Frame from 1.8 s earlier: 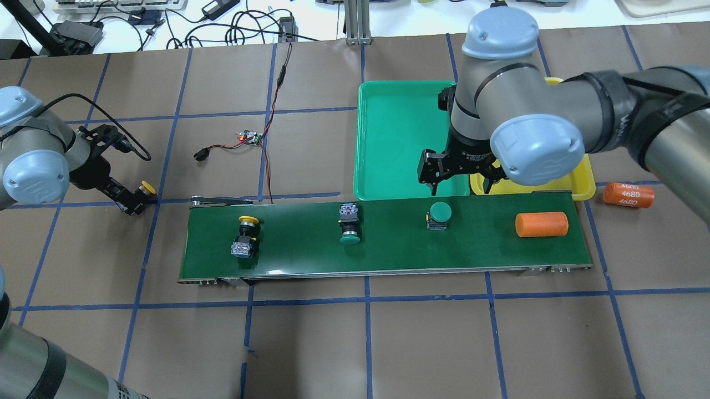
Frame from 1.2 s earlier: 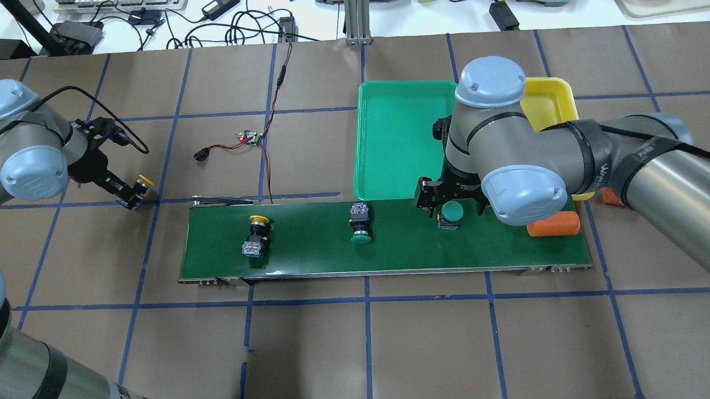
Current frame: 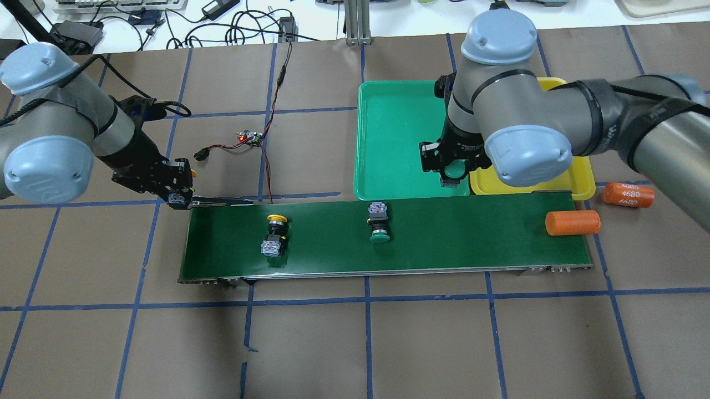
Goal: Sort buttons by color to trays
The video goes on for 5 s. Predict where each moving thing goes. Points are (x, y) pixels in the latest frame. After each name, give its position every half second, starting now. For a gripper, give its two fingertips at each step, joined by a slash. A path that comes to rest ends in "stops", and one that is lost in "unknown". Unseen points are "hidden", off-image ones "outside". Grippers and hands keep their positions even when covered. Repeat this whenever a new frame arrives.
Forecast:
green-capped push button: (451, 174) (433, 136) (421, 129) (409, 126) stops
green-capped push button: (378, 222) (392, 222) (402, 221) (411, 221) (420, 221) (429, 221) (438, 221) (442, 218) (437, 164) (432, 150) (428, 159)
yellow-capped push button: (274, 236) (288, 236) (298, 236) (307, 235) (315, 235) (323, 235) (332, 234) (341, 234) (349, 233) (357, 233) (366, 233)
yellow-capped push button: (181, 190) (202, 228) (212, 231) (221, 231) (231, 230) (239, 229) (247, 229) (256, 229) (264, 229) (272, 228) (280, 228)
plain orange cylinder: (572, 223) (594, 229) (598, 229) (600, 229) (600, 229) hidden hidden hidden (600, 229) stops
robot's left gripper: (183, 215)/(201, 213) (190, 236)/(208, 233) (157, 201)/(200, 194) (125, 152)/(177, 145) (166, 165)/(222, 165) (153, 171)/(208, 173) stops
robot's right gripper: (436, 135)/(453, 135) (423, 96)/(445, 97) (414, 92)/(457, 93) (433, 105)/(477, 104) (452, 176)/(496, 175) (447, 219)/(492, 219) (423, 220)/(465, 222) (430, 222)/(455, 222) (433, 178)/(449, 178) (421, 109)/(436, 109) (411, 102)/(448, 102)

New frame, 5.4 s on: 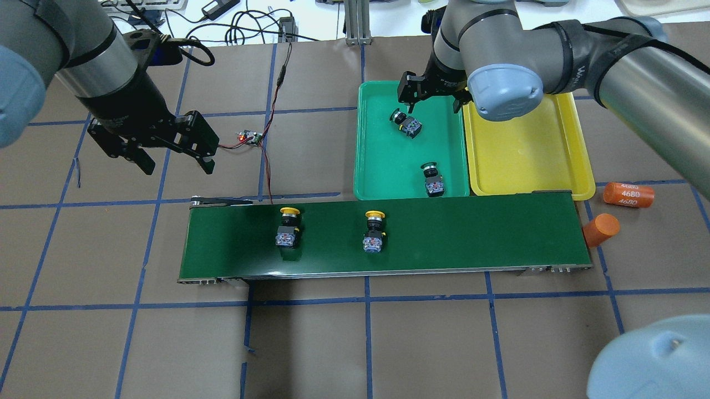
yellow-capped push button: (374, 232) (382, 232) (391, 231) (400, 230) (408, 230) (417, 229) (426, 229) (436, 229) (446, 229) (455, 228) (463, 228)
yellow-capped push button: (288, 228) (295, 227) (304, 227) (313, 227) (322, 227) (331, 226) (339, 226) (348, 226) (358, 225) (367, 225) (375, 224)
robot's right gripper: (414, 107)/(455, 107) (443, 150)/(486, 150) (452, 206)/(496, 206) (455, 213)/(499, 213) (469, 204)/(514, 202) (470, 199)/(517, 197) (467, 200)/(513, 198) (464, 198)/(510, 198) (459, 200)/(504, 201) (445, 207)/(490, 209) (448, 219)/(482, 219)

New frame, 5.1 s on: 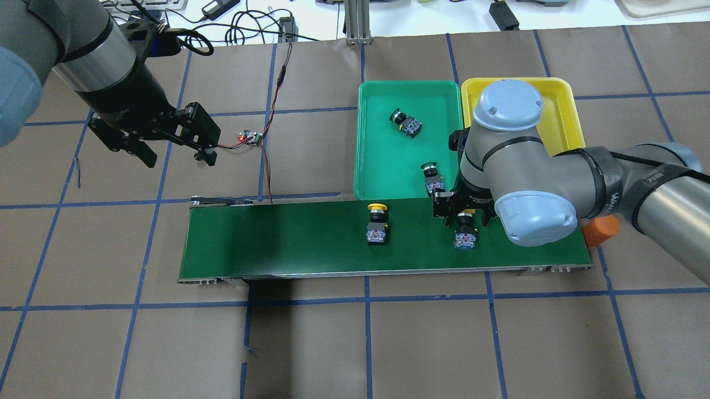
yellow-capped push button: (465, 228) (476, 220) (509, 173) (542, 142) (544, 143) (541, 150) hidden hidden hidden hidden (541, 150)
yellow-capped push button: (377, 224) (389, 224) (398, 223) (405, 223) (414, 222) (424, 222) (432, 222) (439, 222) (448, 221) (457, 221) (465, 209)
robot's right gripper: (450, 221)/(481, 221) (463, 218)/(478, 218) (499, 168)/(514, 166) (539, 134)/(552, 131) (530, 140)/(559, 135) (498, 159)/(533, 156) (464, 204)/(501, 202) (452, 216)/(494, 216) (446, 224)/(488, 224) (445, 228)/(484, 228) (455, 223)/(474, 223)

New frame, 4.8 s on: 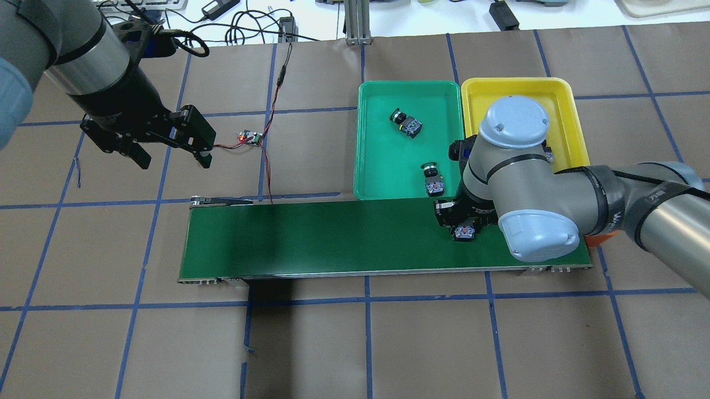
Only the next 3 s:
yellow-capped push button: (464, 221) (467, 184) (489, 147) (502, 136) (497, 150) (495, 156) (495, 156)
robot's right gripper: (451, 226)/(477, 226) (456, 196)/(475, 196) (479, 144)/(497, 142) (501, 136)/(519, 134) (497, 119)/(533, 115) (490, 107)/(538, 101) (470, 117)/(519, 114)

